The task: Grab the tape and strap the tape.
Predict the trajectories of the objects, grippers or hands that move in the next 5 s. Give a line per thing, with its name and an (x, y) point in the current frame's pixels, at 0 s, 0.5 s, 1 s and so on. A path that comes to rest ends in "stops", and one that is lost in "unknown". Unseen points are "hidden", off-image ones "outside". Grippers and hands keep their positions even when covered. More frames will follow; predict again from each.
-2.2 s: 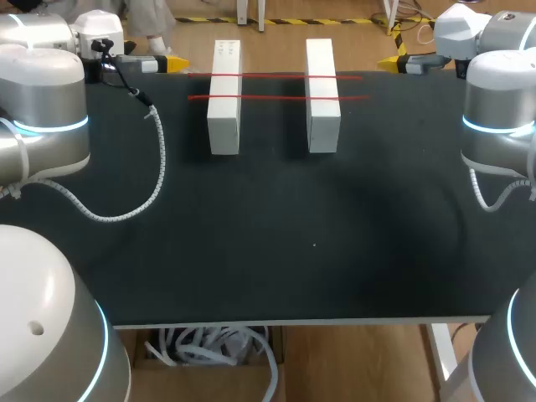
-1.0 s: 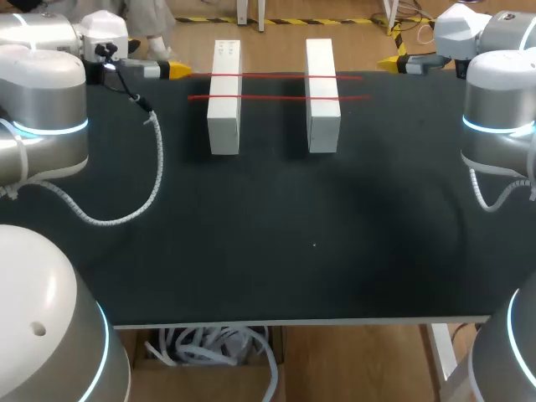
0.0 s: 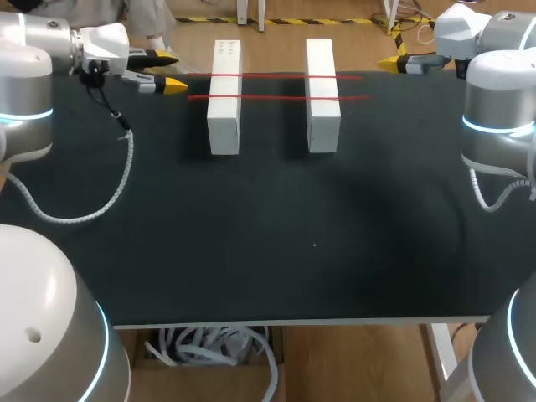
robot's left gripper: (175, 71) (181, 82) (187, 90) (188, 93) (188, 95) (185, 96) (188, 98) (191, 100) (191, 99) (183, 100) (185, 100)

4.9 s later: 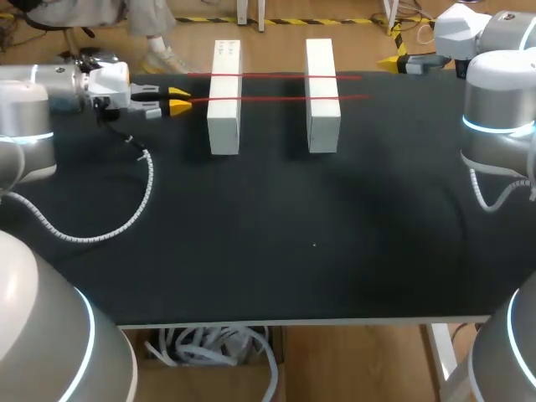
red zip tie: (279, 98) (279, 98) (281, 96) (280, 90) (279, 72) (281, 59) (289, 46) (300, 29) (315, 21) (332, 15) (342, 21)
robot's left gripper: (184, 100) (187, 99) (192, 101) (187, 86) (185, 53) (193, 36) (195, 31) (211, 14) (237, 2) (250, 1) (257, 9)

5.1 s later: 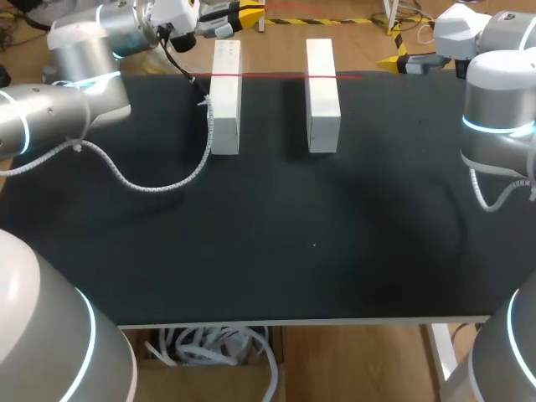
robot's right gripper: (405, 44) (405, 44) (405, 44) (410, 29) (397, 37) (403, 45) (398, 46) (403, 40) (407, 47) (401, 45) (395, 43)

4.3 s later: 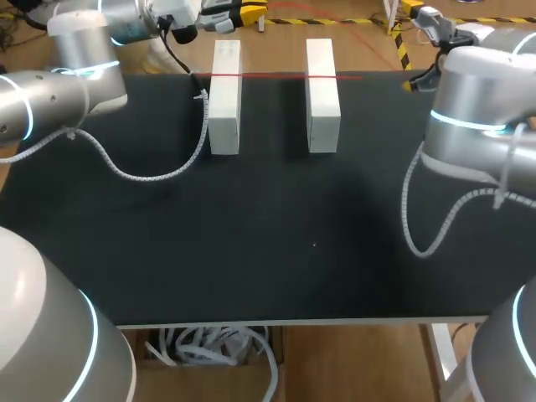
red zip tie: (343, 23) (343, 23) (343, 23) (347, 21) (348, 20) (347, 21) (346, 23) (345, 24) (345, 28) (343, 53) (344, 57)
robot's left gripper: (260, 6) (260, 6) (260, 6) (260, 6) (260, 6) (260, 6) (260, 6) (263, 14) (260, 12) (260, 14) (269, 14)
robot's right gripper: (403, 46) (397, 44) (393, 43) (402, 49) (407, 51) (412, 53) (409, 52) (409, 50) (413, 46) (412, 44) (411, 42)

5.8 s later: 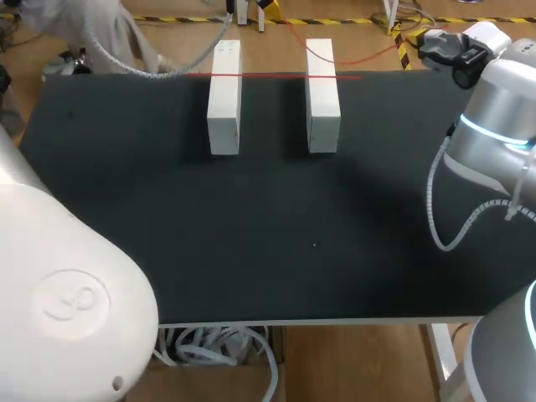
robot's left gripper: (276, 10) (277, 15) (285, 9) (291, 4) outside stops
robot's right gripper: (411, 41) (412, 39) (413, 39) (412, 38) (411, 38) (410, 42) (410, 35) (410, 34) (399, 30) (386, 21) (372, 13)

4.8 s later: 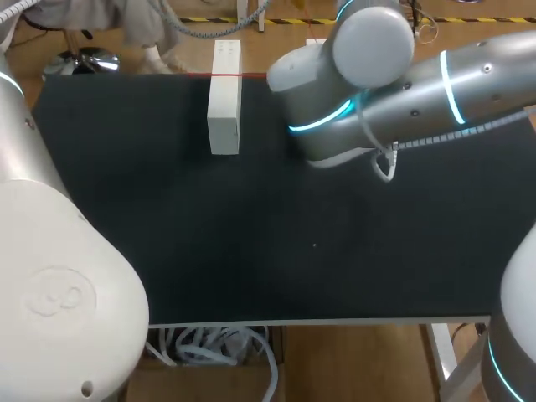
red zip tie: (343, 57) (340, 56) (338, 55) (337, 55) stops
robot's right gripper: (377, 15) (369, 15) (361, 8) (359, 6) (355, 5) (350, 3) (344, 5) (342, 6) (339, 7) (347, 2) (344, 3)

